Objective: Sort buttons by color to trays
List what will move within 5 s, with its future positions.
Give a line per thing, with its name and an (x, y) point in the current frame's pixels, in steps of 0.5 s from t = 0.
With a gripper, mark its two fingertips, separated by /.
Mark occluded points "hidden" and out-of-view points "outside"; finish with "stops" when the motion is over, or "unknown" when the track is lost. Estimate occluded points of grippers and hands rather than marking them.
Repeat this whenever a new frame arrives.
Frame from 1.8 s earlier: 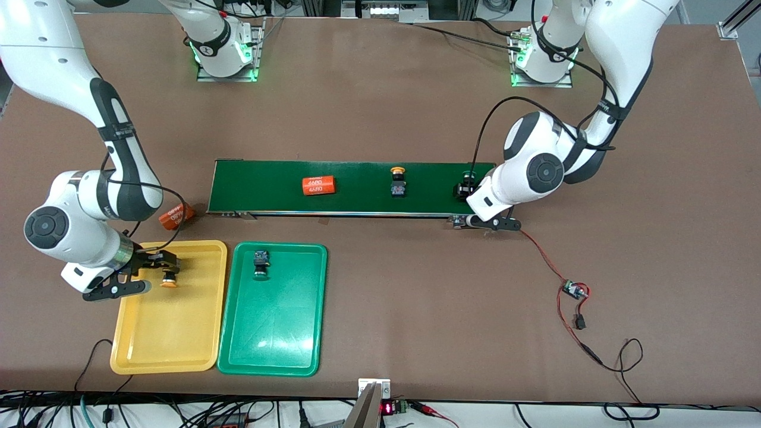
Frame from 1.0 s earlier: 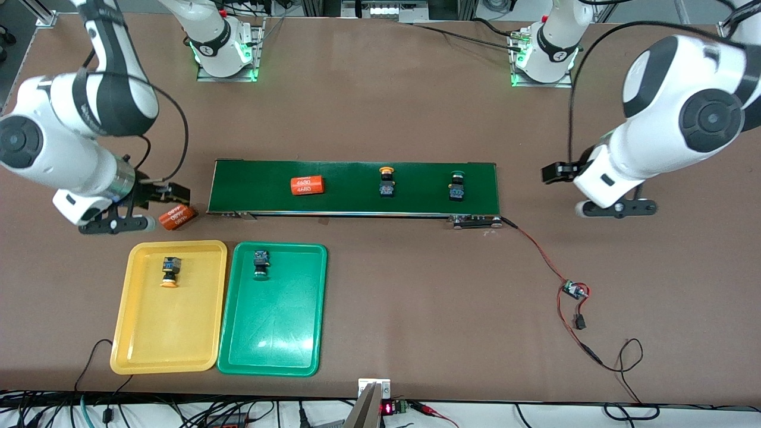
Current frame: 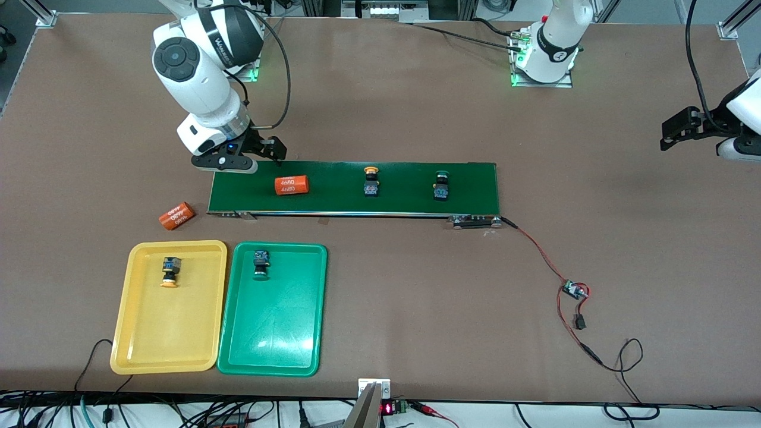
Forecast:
yellow push button: (371, 182) (363, 182) (356, 182) (349, 182) (342, 182) (335, 182) (327, 182) (320, 182) (313, 182) (307, 182) (301, 181)
green push button: (441, 185) (433, 185) (425, 185) (419, 185) (411, 185) (404, 185) (397, 185) (391, 185) (384, 185) (377, 185) (370, 185)
orange cylinder: (291, 185) (283, 185) (276, 185) (269, 185) (261, 185) (254, 185) (246, 185) (240, 184) (232, 184) (226, 184) (220, 184)
robot's left gripper: (663, 147)/(714, 152) (658, 146)/(709, 152) (656, 146)/(707, 152) (655, 146)/(705, 152) (654, 146)/(705, 152) (648, 146)/(699, 153) stops
robot's right gripper: (243, 161)/(277, 164) (256, 163)/(289, 166) (257, 163)/(290, 167) (272, 162)/(305, 165) (284, 168)/(317, 168) (286, 167)/(319, 166) (284, 166)/(316, 165) (283, 167)/(315, 166) (283, 170)/(315, 168) (282, 179)/(313, 179) (284, 180)/(313, 180)

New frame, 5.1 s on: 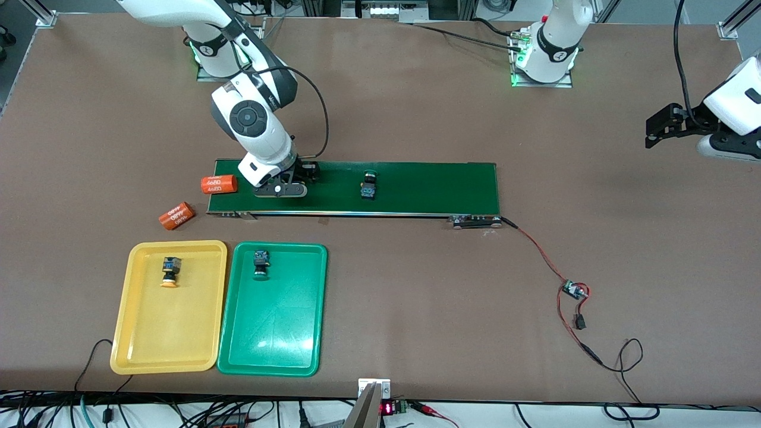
yellow push button: (300, 181) (293, 181) (251, 222) (225, 238) (201, 253) (191, 265) (191, 275) stops
green push button: (369, 185) (362, 184) (355, 184) (348, 184) (342, 184) (335, 184) (329, 184) (322, 184) (315, 184) (310, 184) (303, 184)
orange cylinder: (219, 184) (211, 184) hidden hidden hidden hidden (177, 160) (177, 160) hidden (177, 160) (177, 160)
robot's right gripper: (286, 181)/(311, 180) (287, 186)/(300, 186) (249, 218)/(264, 218) (202, 245)/(217, 245) (185, 260)/(200, 260) (176, 270)/(191, 269) (167, 272)/(199, 271) (169, 249)/(205, 251) (203, 198)/(240, 202) (243, 174)/(277, 178) (252, 172)/(285, 175)

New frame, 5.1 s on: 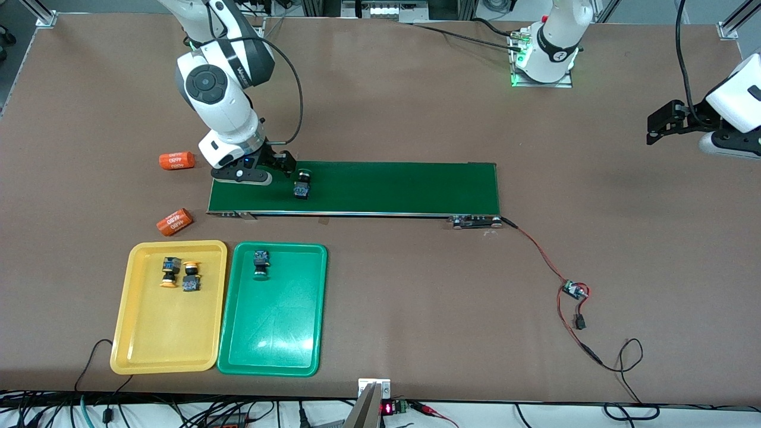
green push button: (302, 184) (295, 184) (289, 184) (283, 184) (275, 193) (264, 223) (275, 260) (284, 265) (289, 269) stops
robot's right gripper: (255, 173)/(287, 175) (266, 176)/(298, 178) (270, 180)/(301, 181) (275, 186)/(296, 186) (272, 193)/(286, 193) (255, 222)/(271, 222) (269, 261)/(283, 260) (281, 268)/(295, 266) (273, 268)/(299, 265) (250, 267)/(284, 265) (191, 221)/(232, 221)

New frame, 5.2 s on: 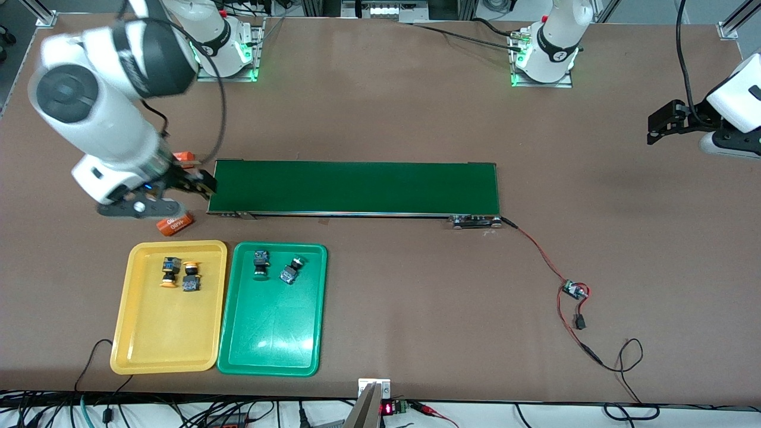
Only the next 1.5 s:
robot's right gripper: (164, 197)/(207, 197) (97, 154)/(142, 158) (68, 144)/(112, 149) (72, 146)/(117, 150)

